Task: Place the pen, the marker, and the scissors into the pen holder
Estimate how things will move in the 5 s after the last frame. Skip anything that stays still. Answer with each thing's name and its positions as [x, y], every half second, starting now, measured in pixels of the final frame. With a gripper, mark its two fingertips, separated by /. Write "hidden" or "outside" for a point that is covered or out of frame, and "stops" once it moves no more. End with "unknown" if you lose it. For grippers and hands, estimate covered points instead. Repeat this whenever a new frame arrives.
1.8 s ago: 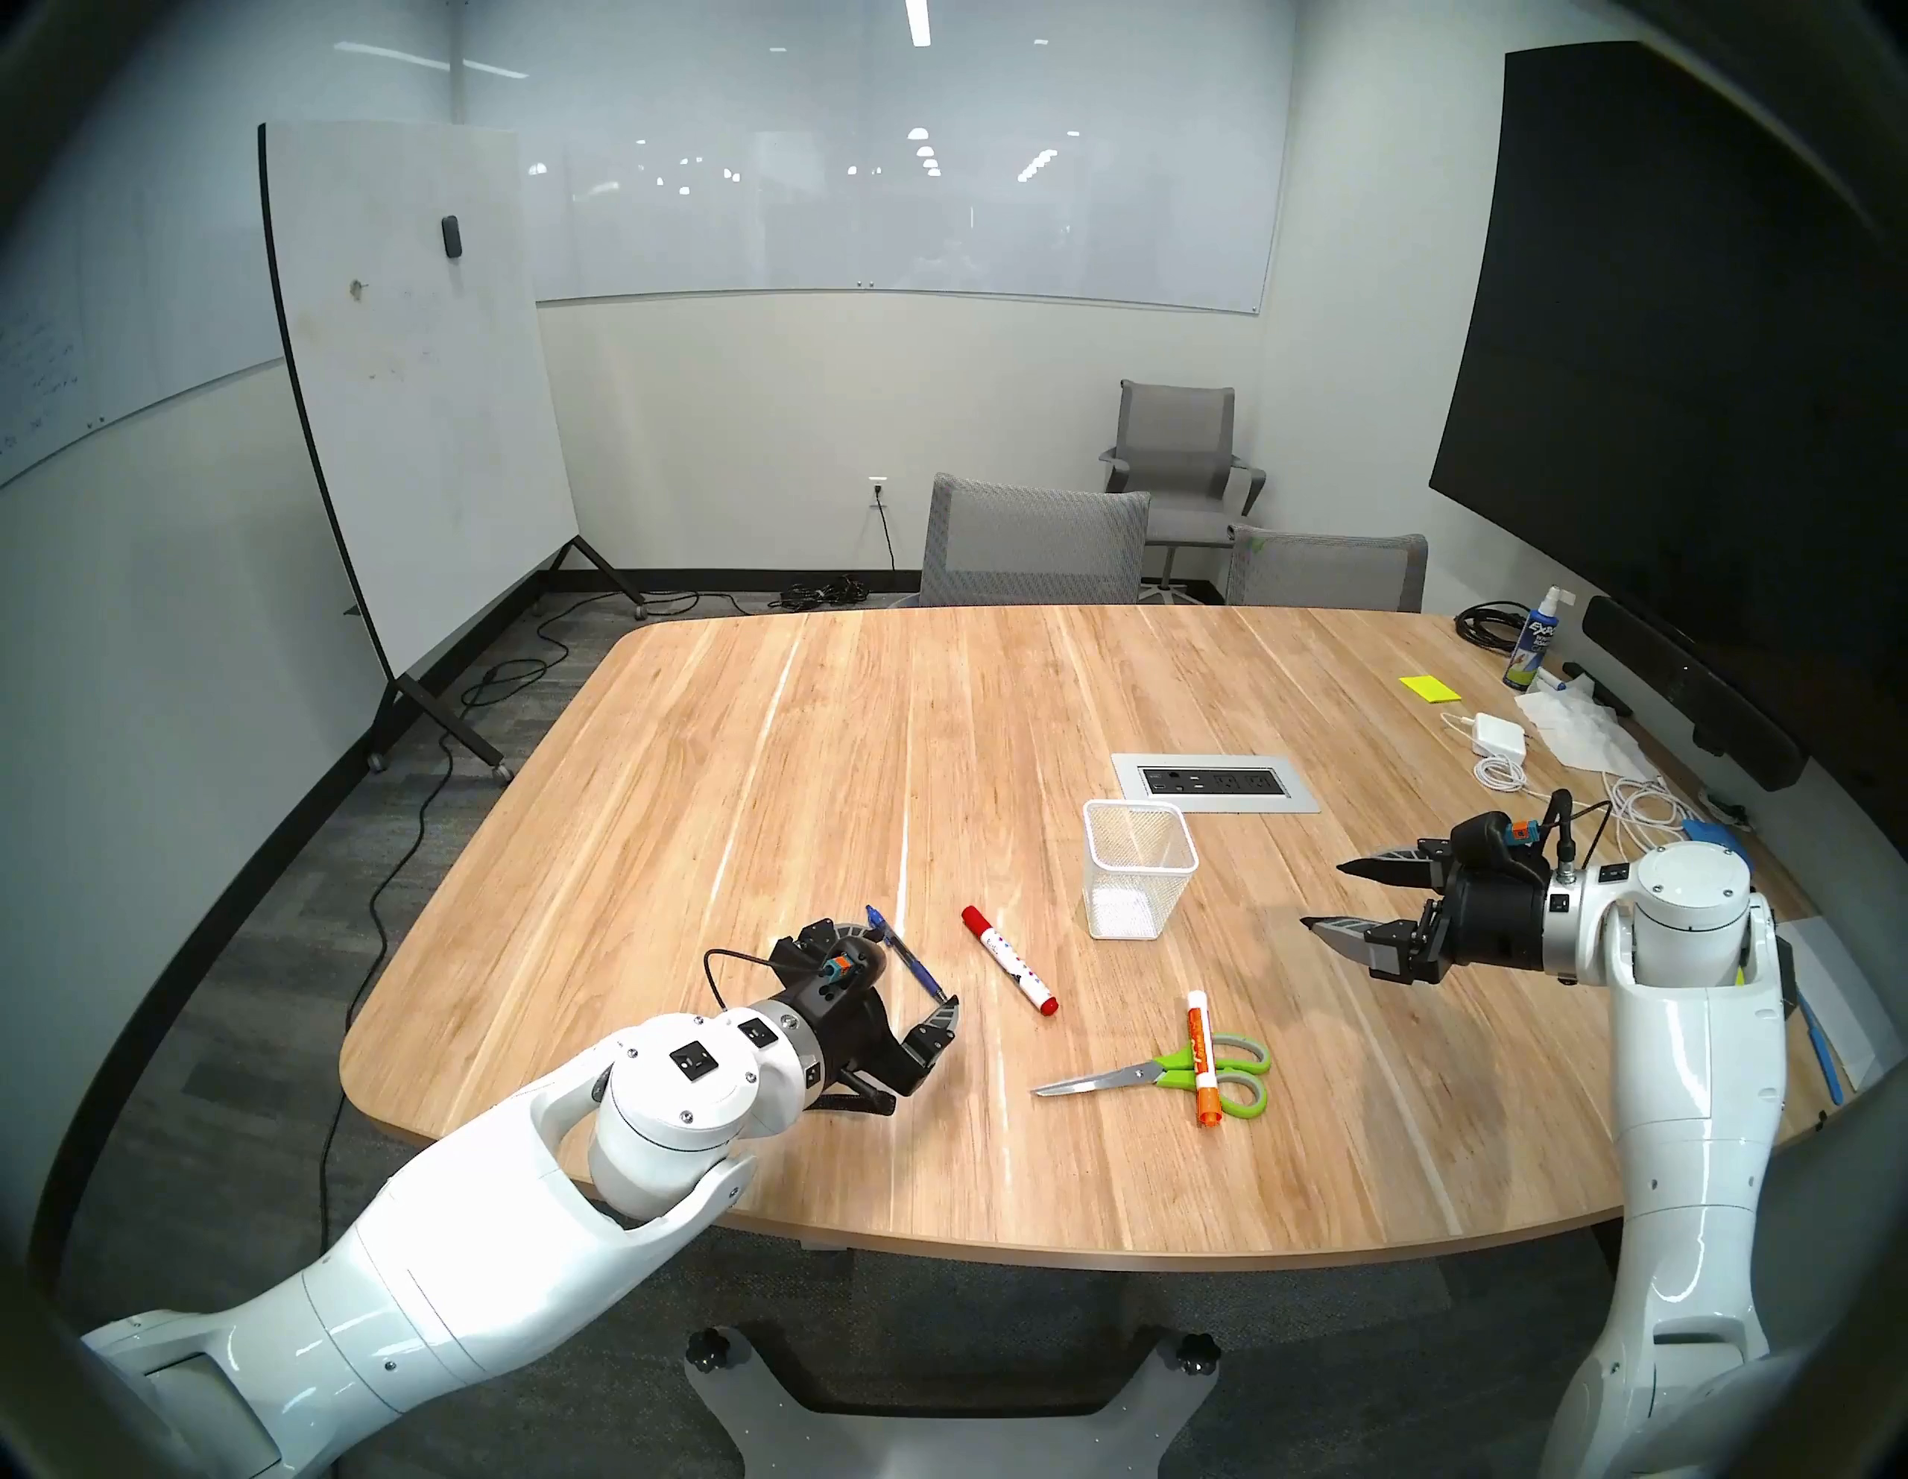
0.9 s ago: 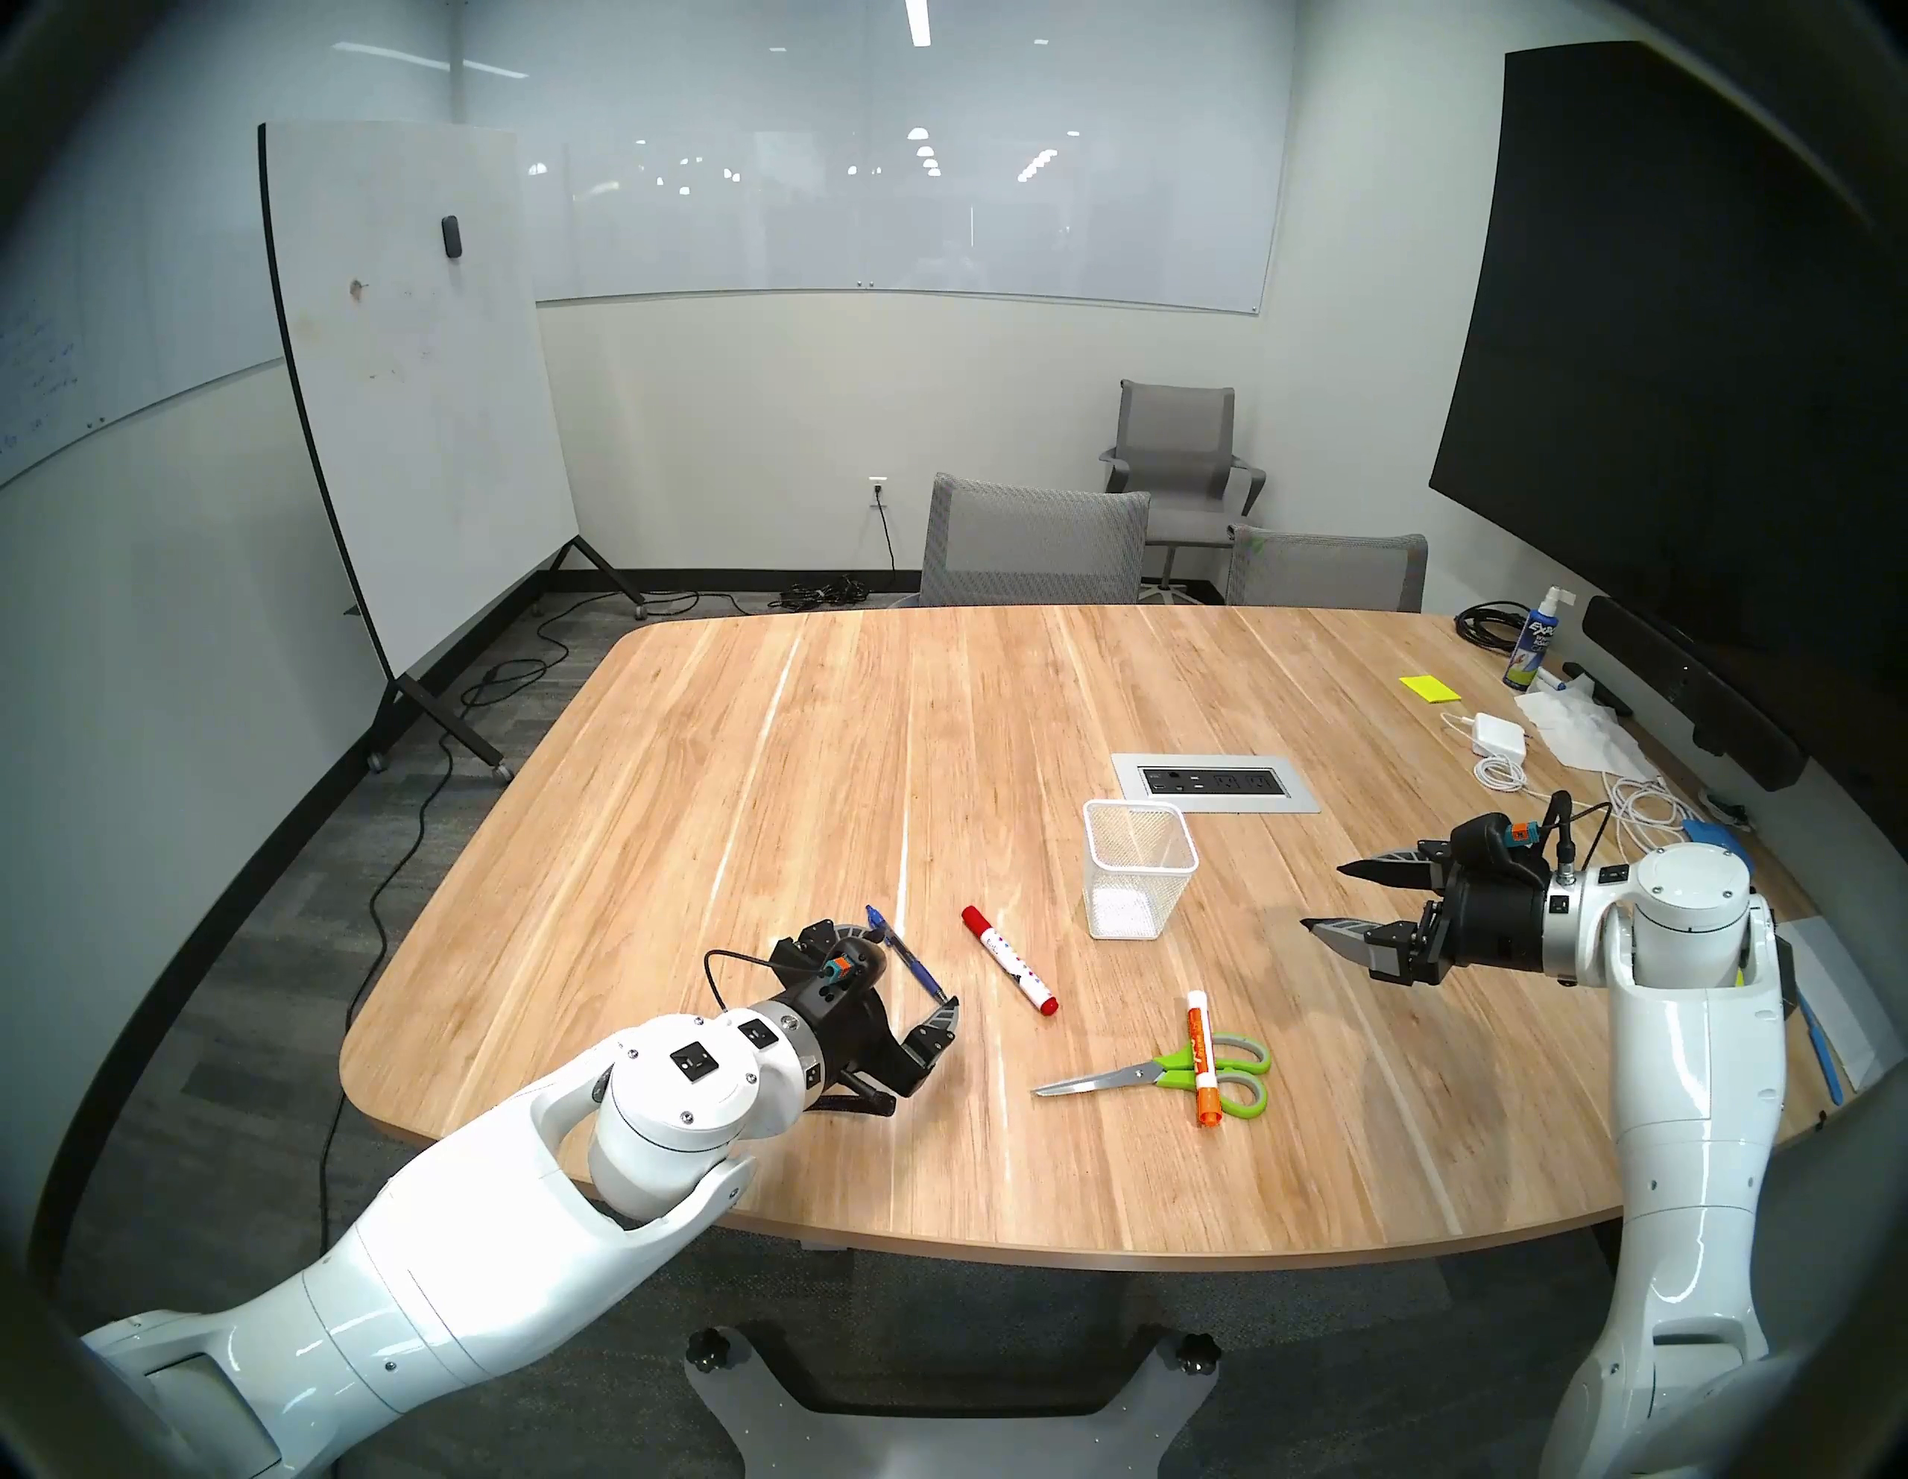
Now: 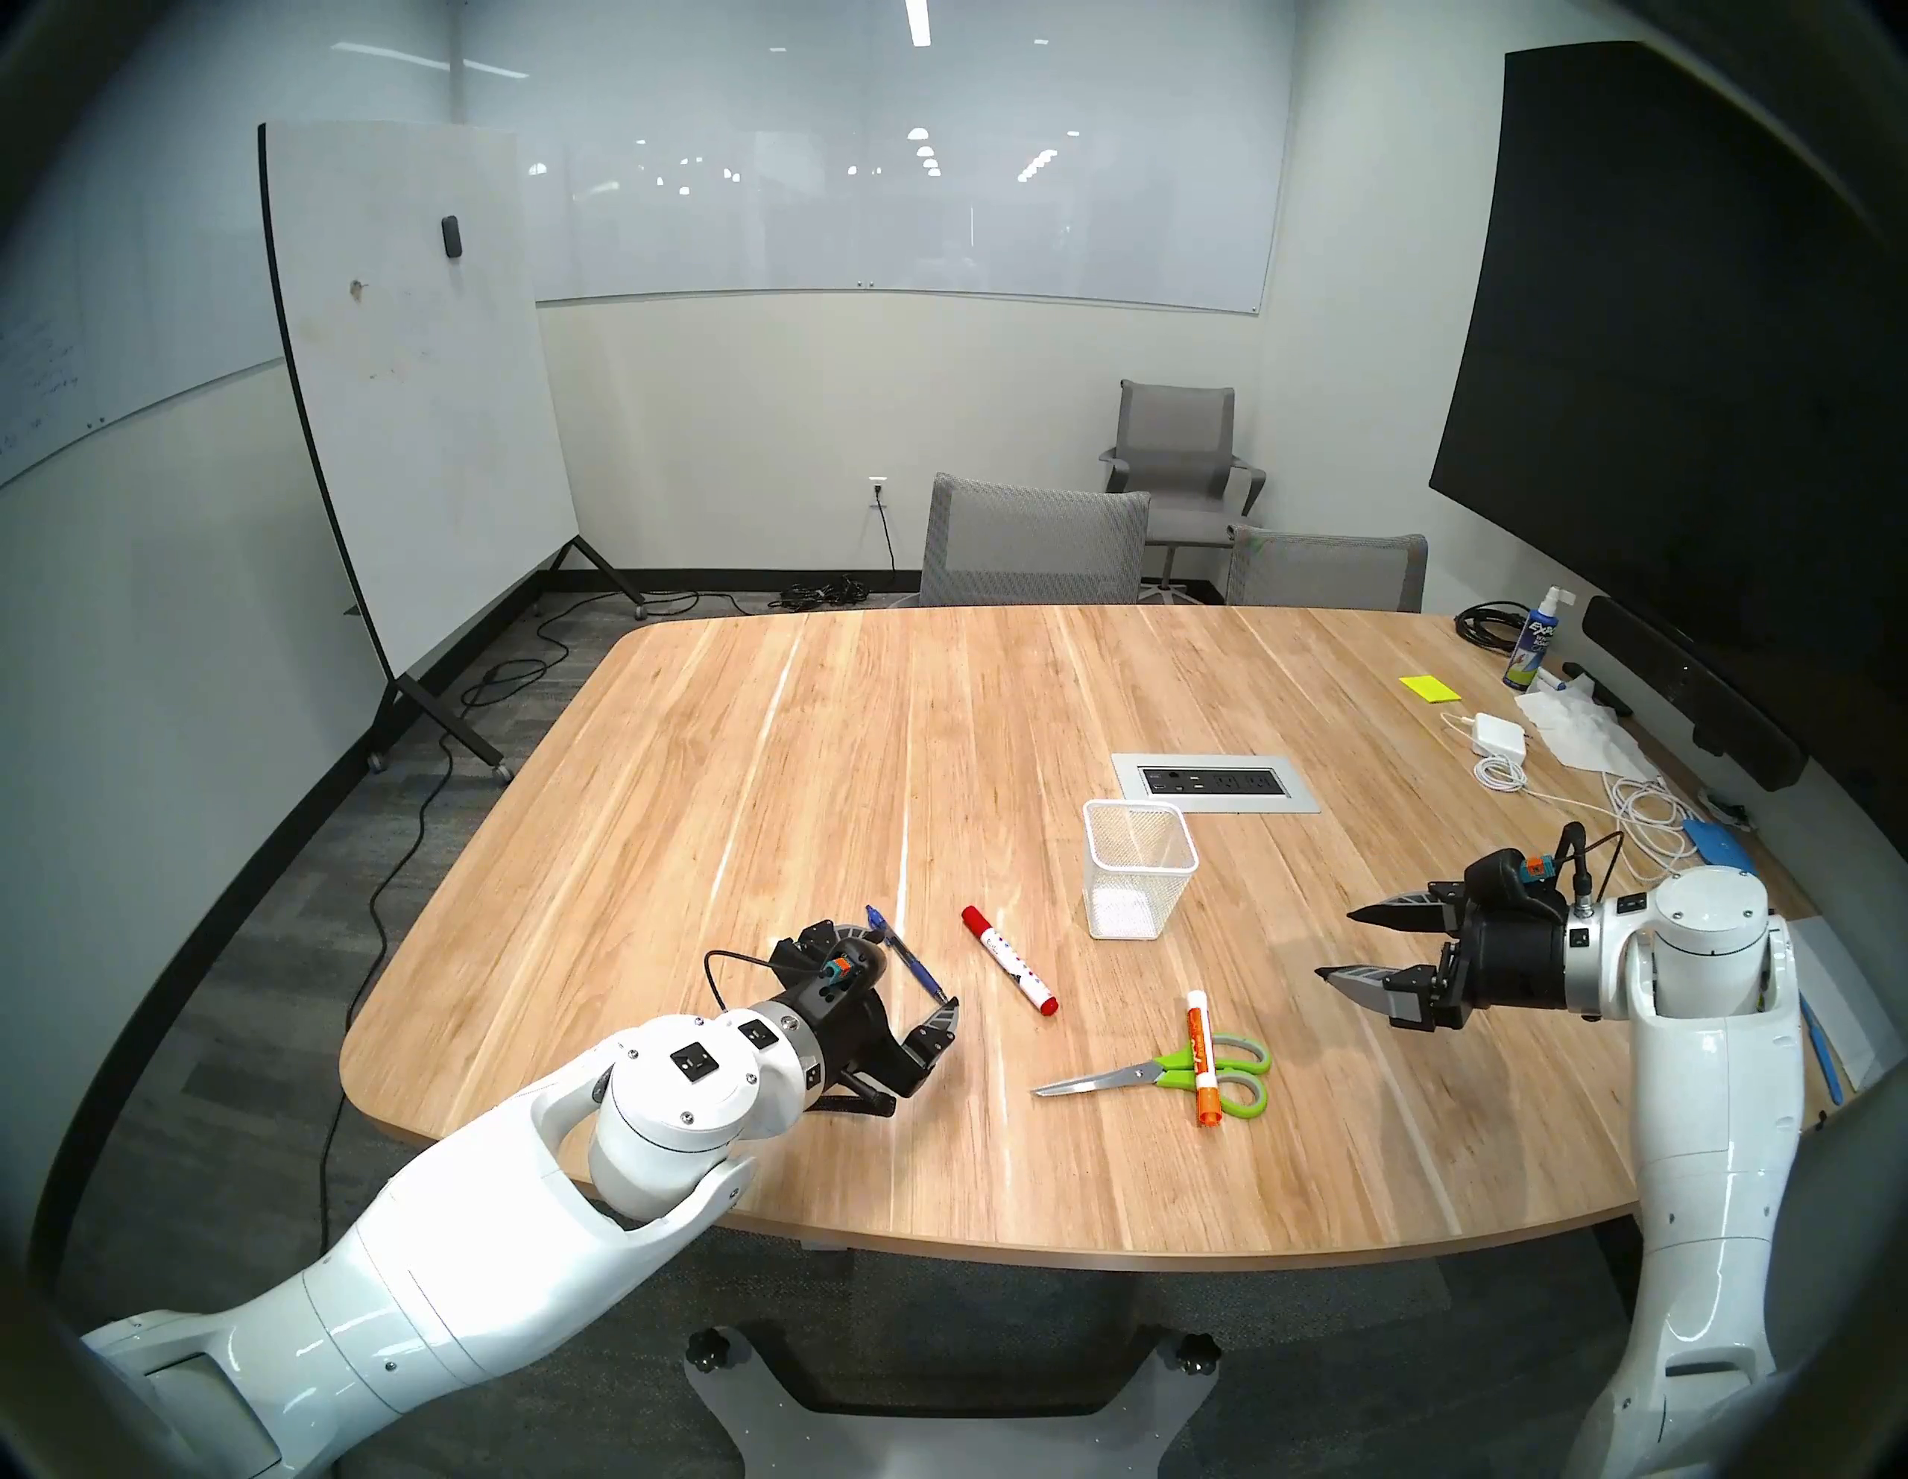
robot's right gripper: [1352, 918]/[1321, 971] [1380, 925]/[1344, 980] [1369, 955]/[1327, 1010] [1334, 987]/[1286, 1042] [1280, 1025]/[1227, 1079] [1249, 1024]/[1188, 1072] [1239, 1019]/[1174, 1058] stops

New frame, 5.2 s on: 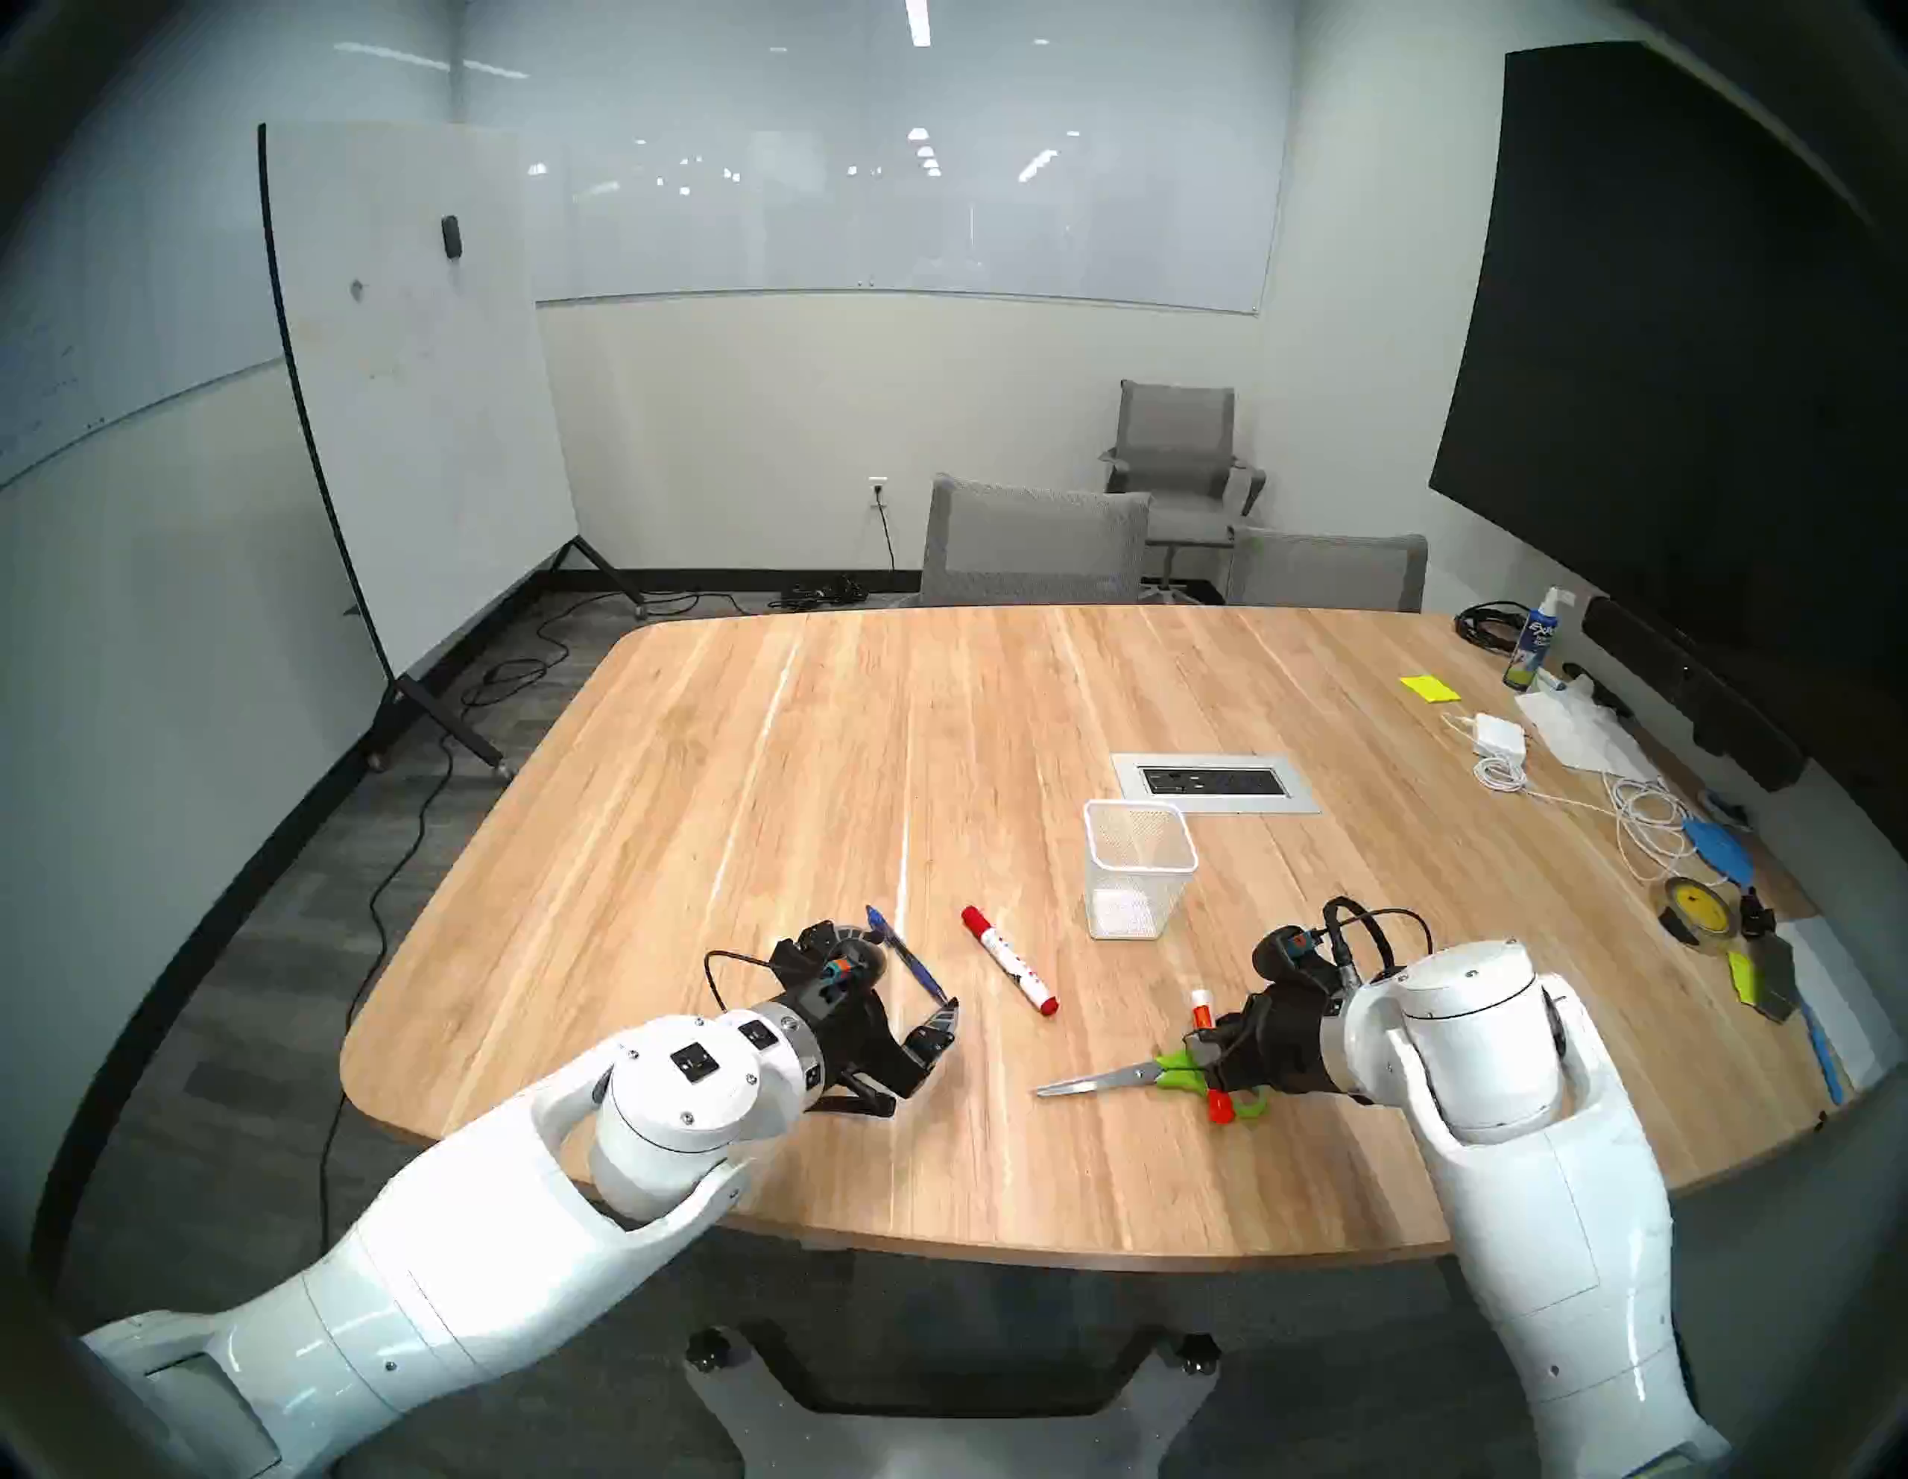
orange and white marker: [1210, 1056] [1216, 1056] [1222, 1050] [1233, 1026] [1254, 991] [1263, 982] [1270, 988] stops
robot's left gripper: [887, 936]/[954, 995] [887, 936]/[954, 995] [888, 936]/[954, 995] [888, 936]/[954, 995] [888, 936]/[954, 995] [887, 936]/[954, 995] [887, 936]/[954, 995] [908, 928]/[975, 991] [991, 880]/[1063, 949] [1044, 858]/[1119, 920] [1086, 893]/[1155, 951]
robot's right gripper: [1228, 1017]/[1171, 1047] [1215, 1026]/[1183, 1043] [1212, 1027]/[1187, 1040] [1213, 1011]/[1205, 1015] [1238, 971]/[1230, 974] [1241, 959]/[1236, 961] [1250, 962]/[1247, 966] stops

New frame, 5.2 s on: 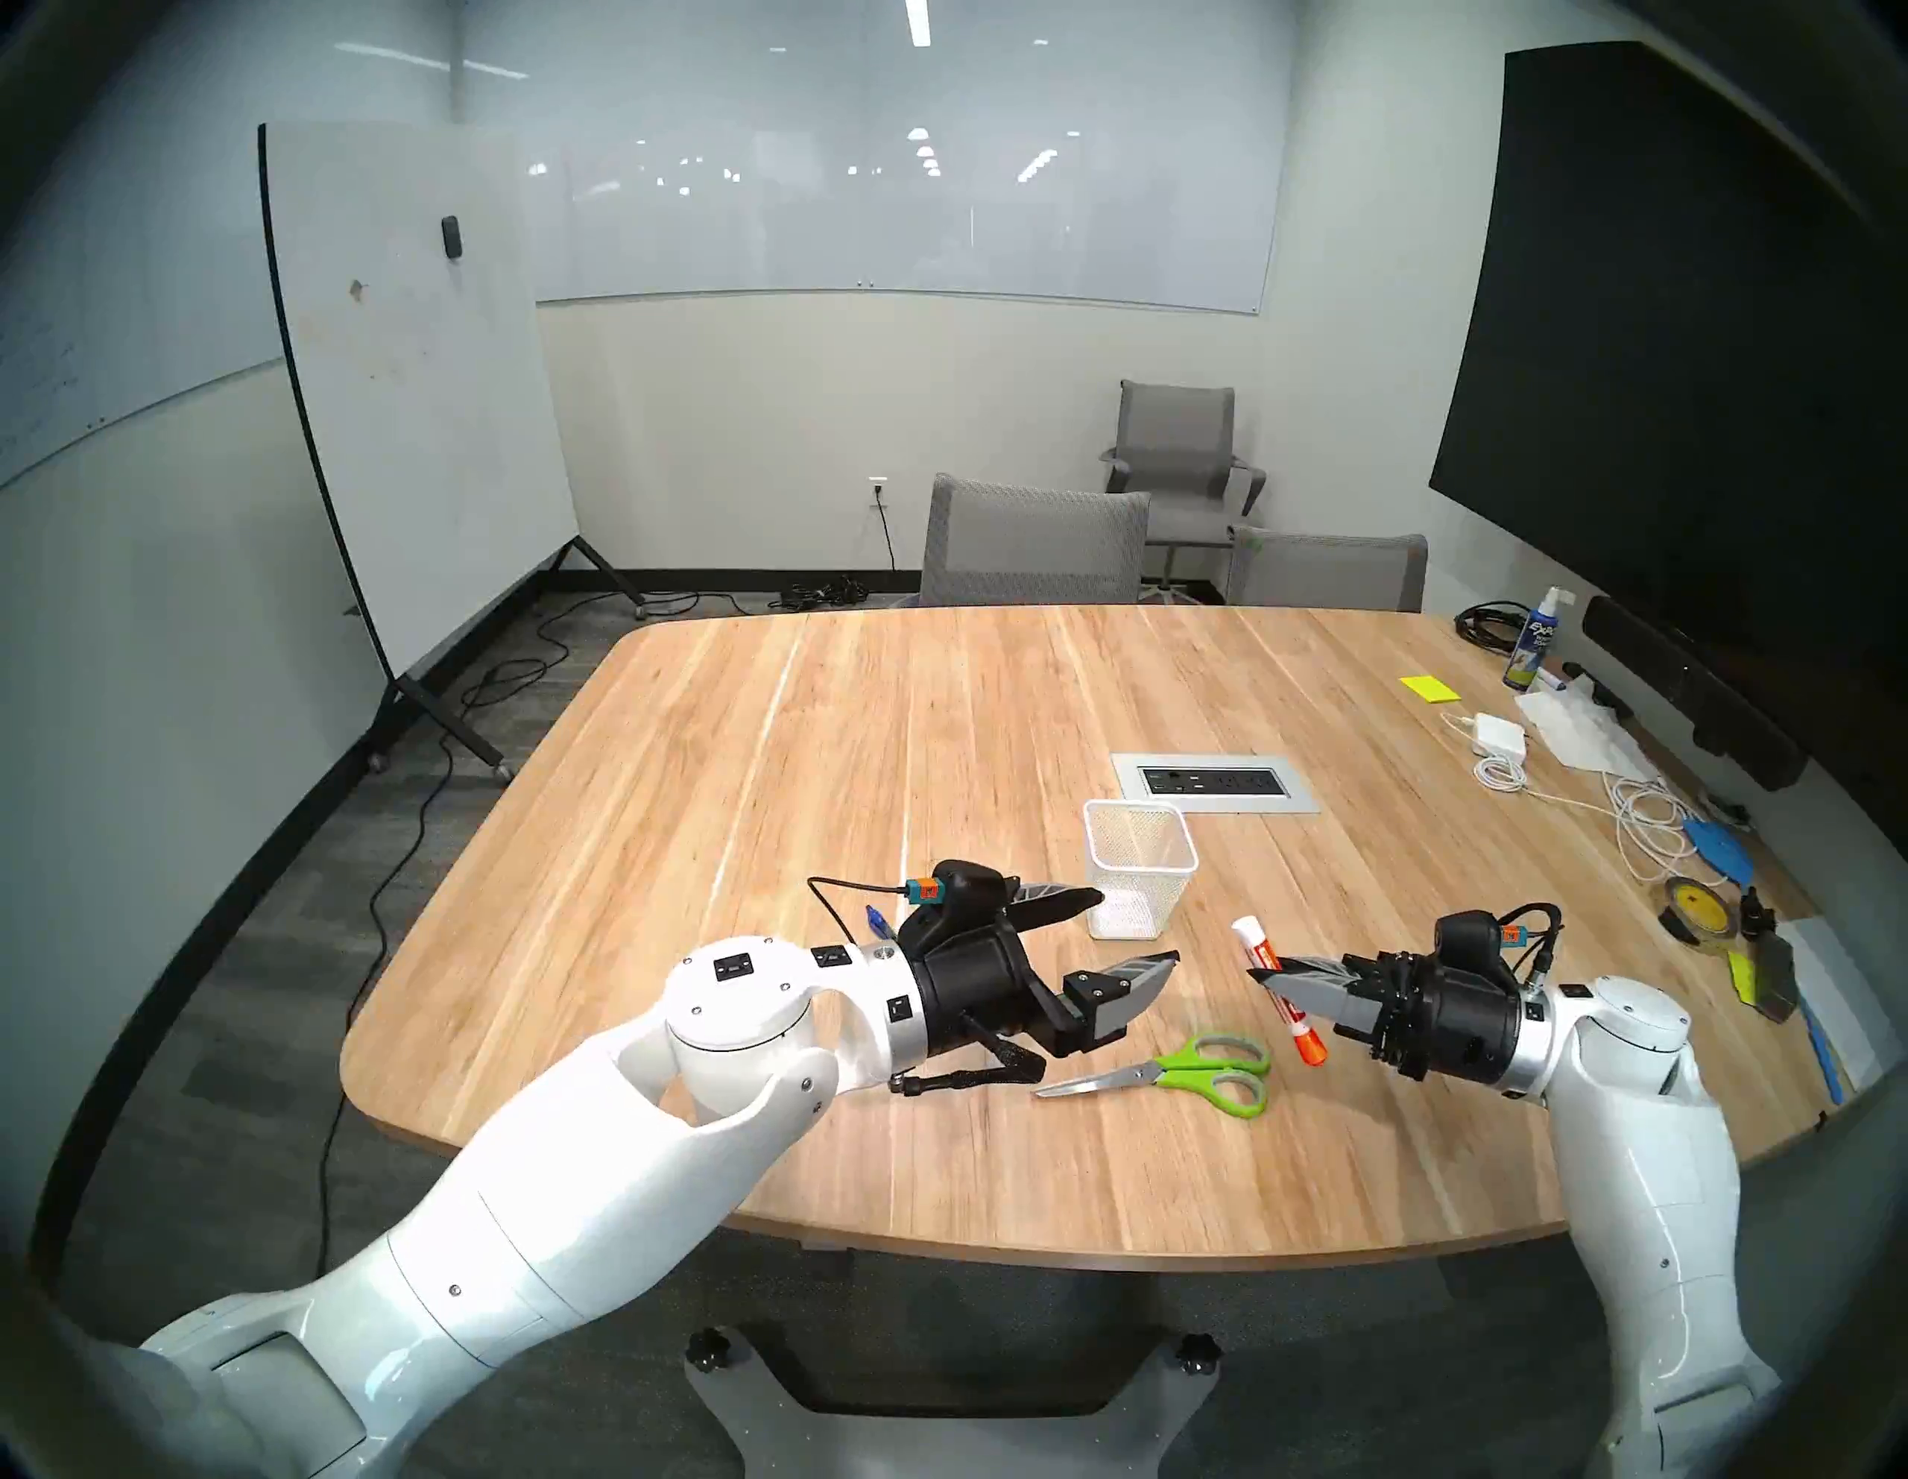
robot's left gripper: [1105, 895]/[1174, 950] [1143, 880]/[1211, 931] [1180, 875]/[1248, 927] [1192, 889]/[1259, 941] [1195, 890]/[1261, 941] [1207, 898]/[1273, 953] [1226, 910]/[1265, 944] [1227, 906]/[1270, 945] [1238, 912]/[1271, 942] [1245, 914]/[1273, 940] [1260, 912]/[1277, 928]

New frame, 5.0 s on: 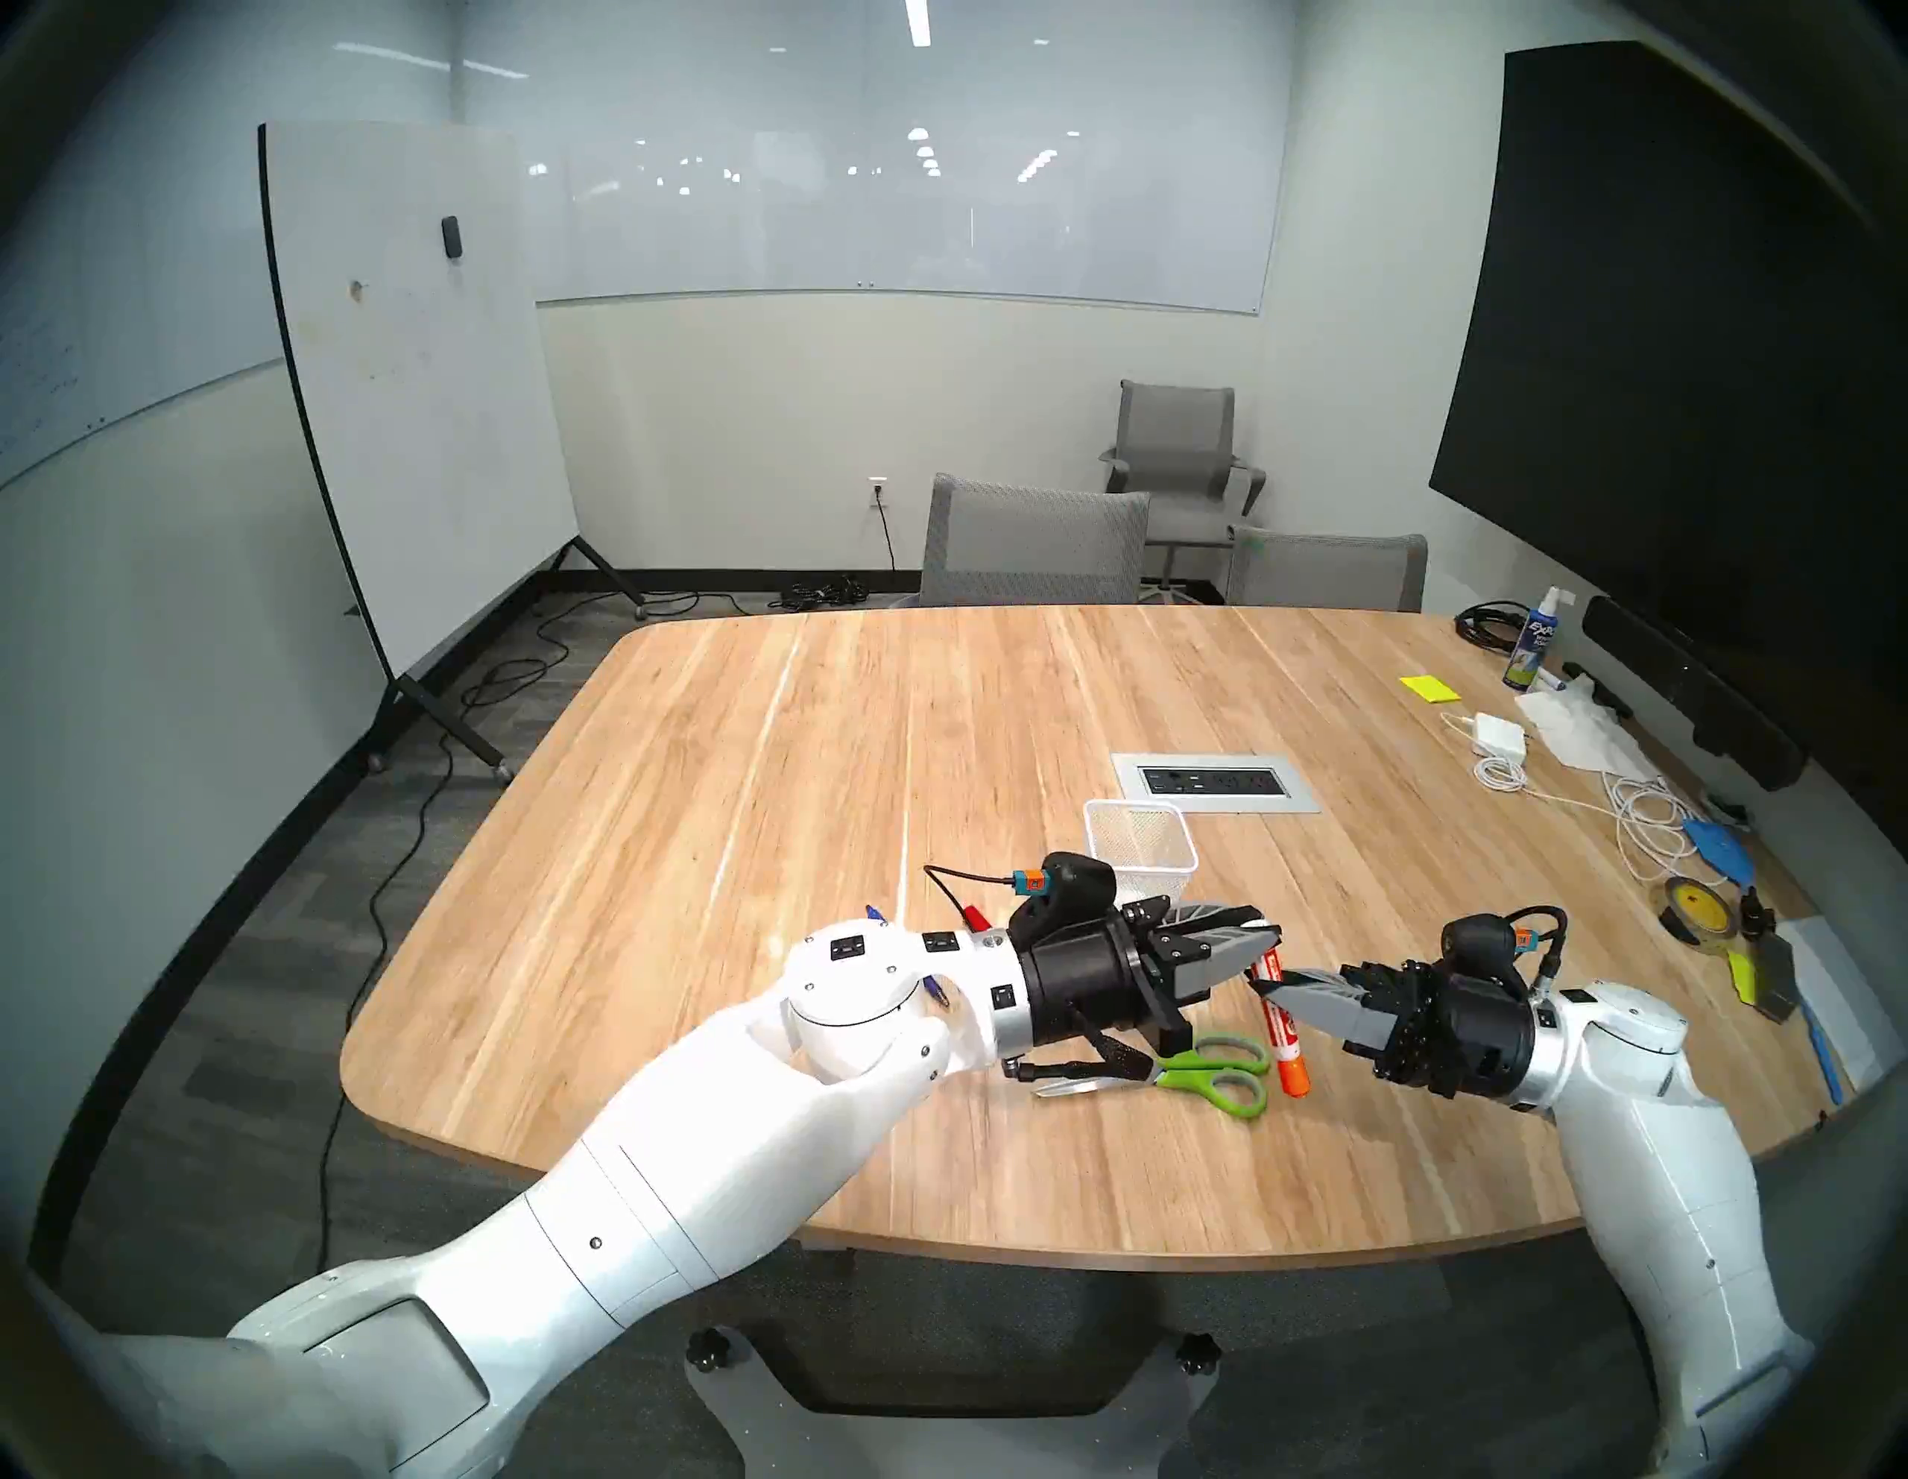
orange and white marker: [1279, 1008] [1272, 1013] [1266, 1014] [1263, 998] [1260, 982] [1247, 958] [1206, 921] [1157, 873] [1140, 821] [1144, 788] [1155, 766]
robot's left gripper: [1260, 912]/[1277, 928] [1273, 913]/[1287, 927] [1284, 911]/[1299, 925] [1266, 888]/[1293, 912] [1206, 866]/[1275, 925] [1126, 910]/[1195, 976] [1057, 944]/[1123, 1011] [1052, 954]/[1119, 1020] [1066, 953]/[1133, 1020] stops
robot's right gripper: [1256, 982]/[1259, 988] [1255, 985]/[1258, 991] [1255, 985]/[1258, 990] [1255, 986]/[1257, 991] [1251, 971]/[1253, 976] [1246, 931]/[1246, 936] [1195, 910]/[1193, 914] [1146, 848]/[1142, 852] [1132, 802]/[1128, 804] [1140, 769]/[1135, 769] [1151, 745]/[1146, 745]

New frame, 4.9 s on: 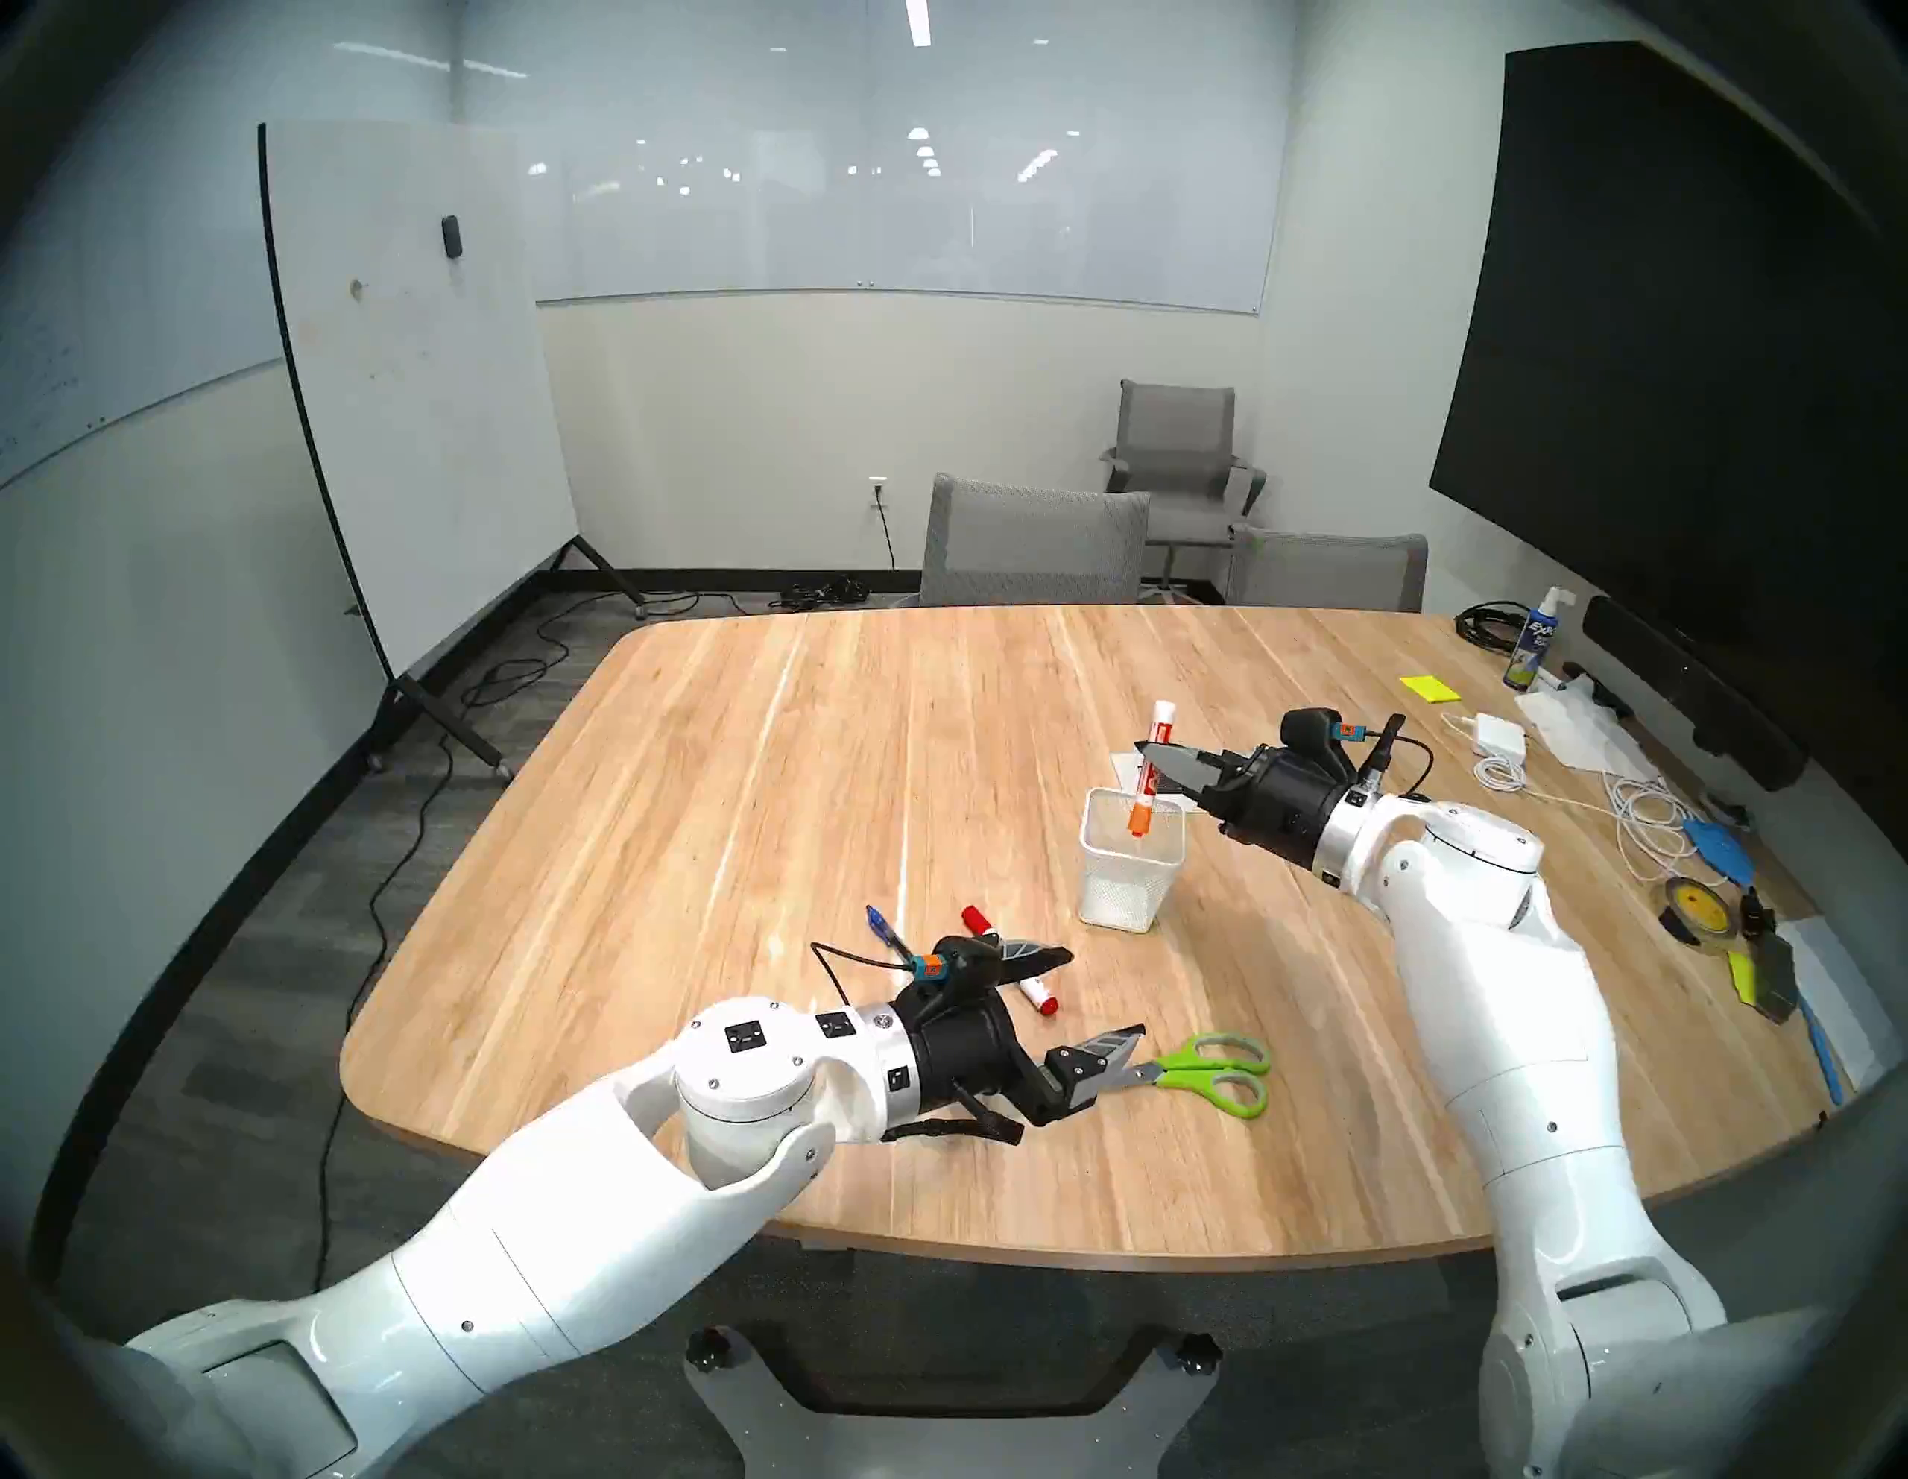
orange and white marker: [1154, 769] [1153, 770] [1149, 794] [1150, 813] [1149, 825] [1148, 838] [1149, 838] [1150, 838] [1149, 848] [1146, 866] [1133, 877]
robot's right gripper: [1149, 749]/[1144, 749] [1150, 740]/[1145, 741] [1147, 781]/[1142, 782] [1150, 794]/[1144, 796] [1147, 808]/[1142, 810] [1144, 818]/[1140, 820] [1145, 821]/[1141, 823] [1151, 818]/[1138, 823] [1153, 814]/[1139, 821] [1166, 807]/[1129, 825] [1178, 797]/[1138, 820]

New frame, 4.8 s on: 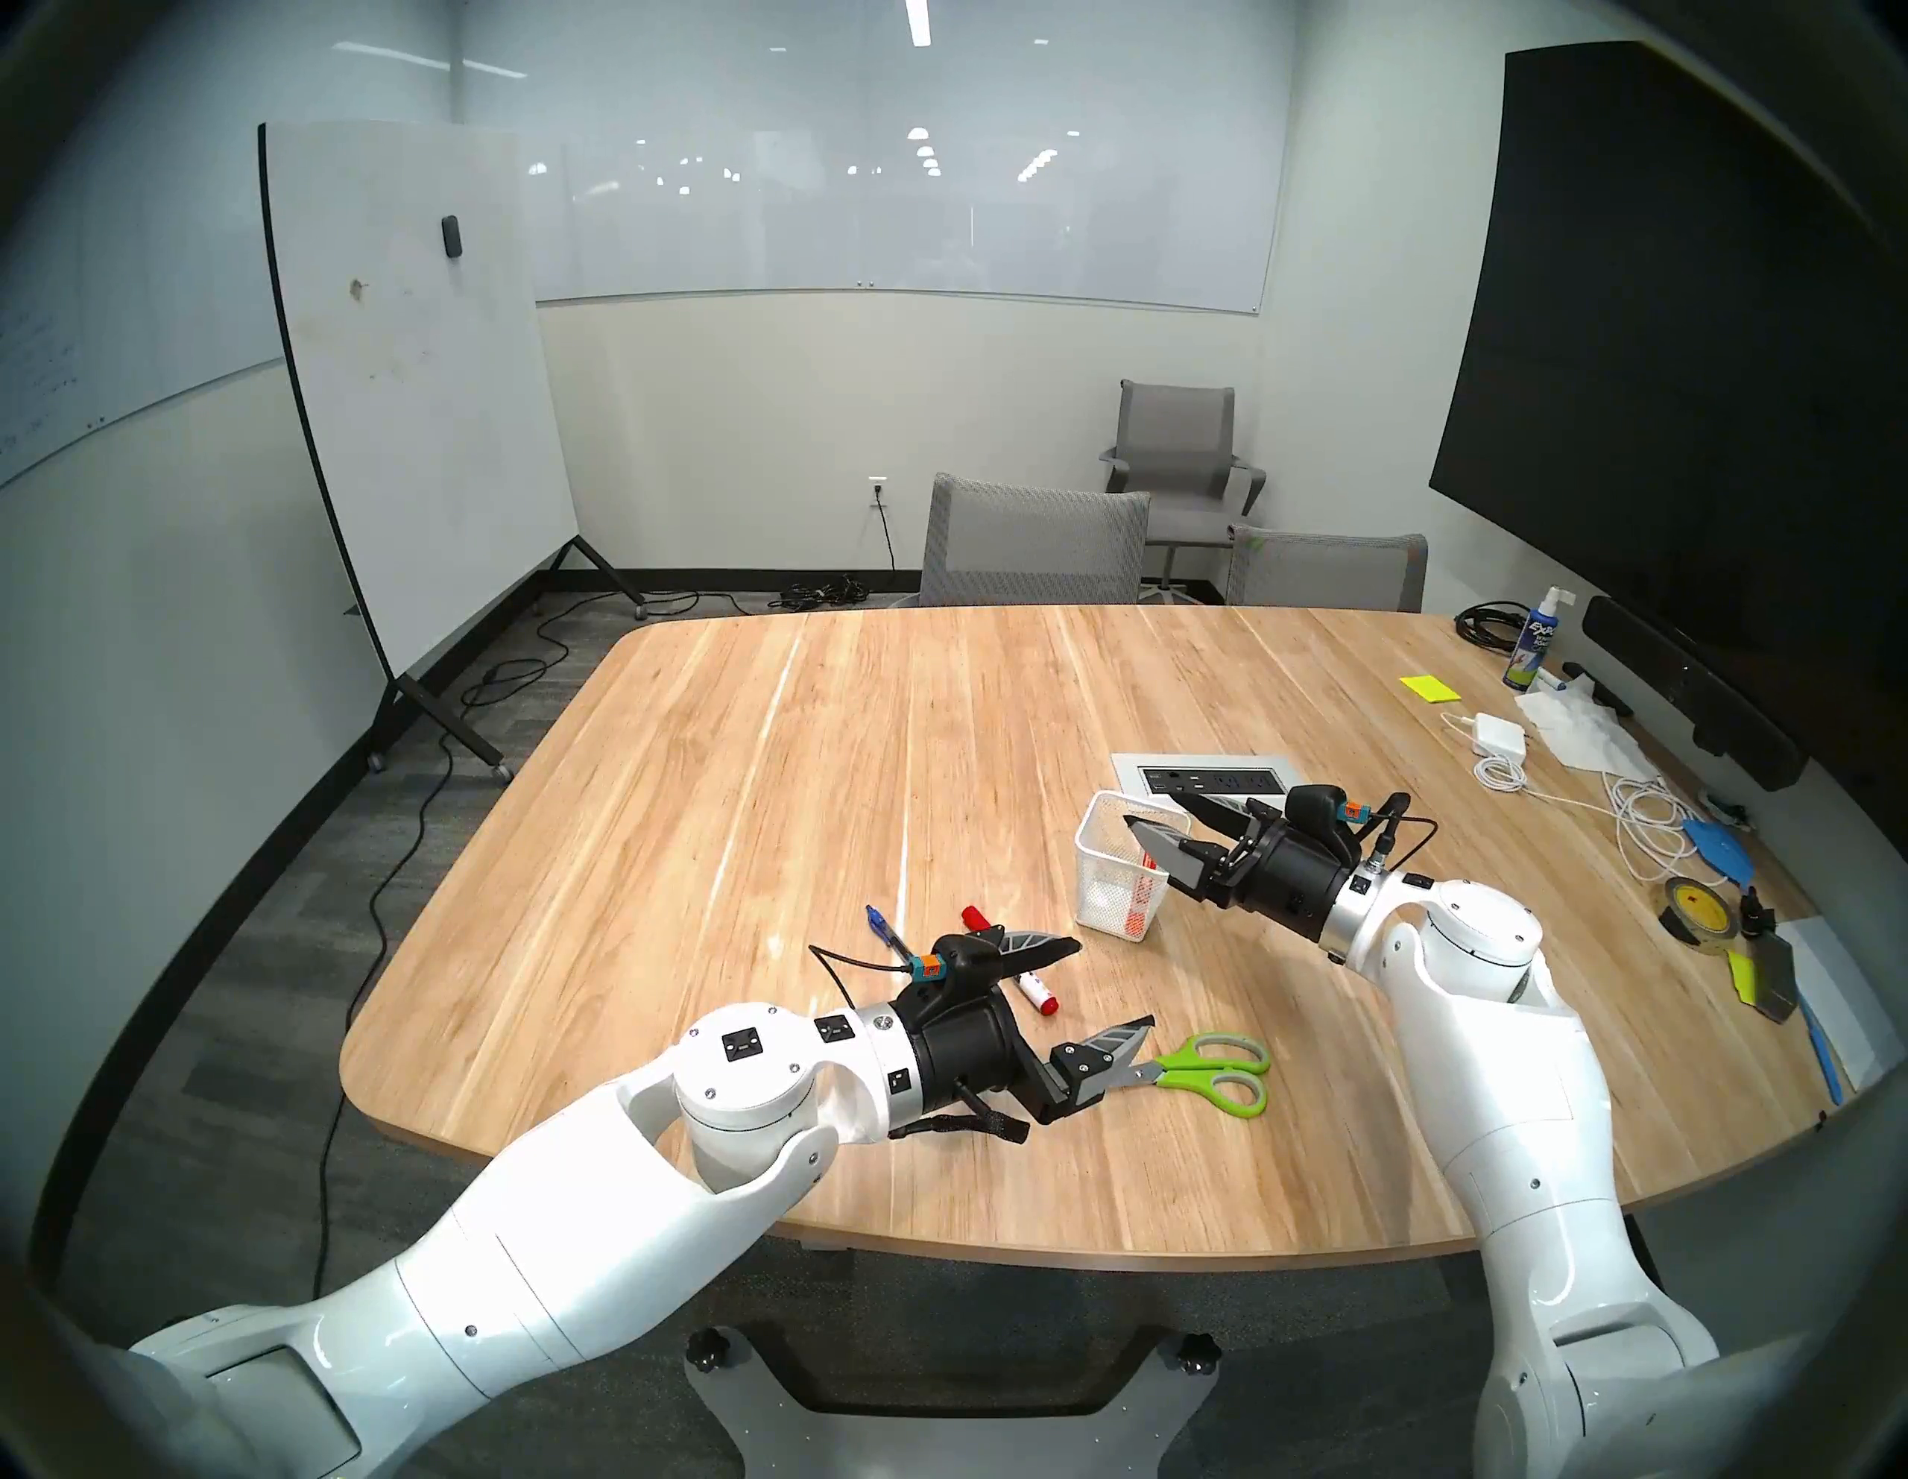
robot's left gripper: [1084, 944]/[1150, 1013] [1082, 944]/[1148, 1012] [1067, 940]/[1134, 1011] [1018, 927]/[1087, 1003] [932, 911]/[1004, 983] [910, 918]/[981, 989] stops
robot's right gripper: [1171, 799]/[1129, 821] [1196, 804]/[1158, 827] [1218, 827]/[1192, 855] [1253, 858]/[1232, 892] [1276, 888]/[1263, 936] [1296, 928]/[1294, 988] [1298, 963]/[1303, 1035] [1301, 1018]/[1312, 1097] [1285, 1031]/[1295, 1111] [1257, 1025]/[1261, 1104] [1248, 1021]/[1245, 1098]

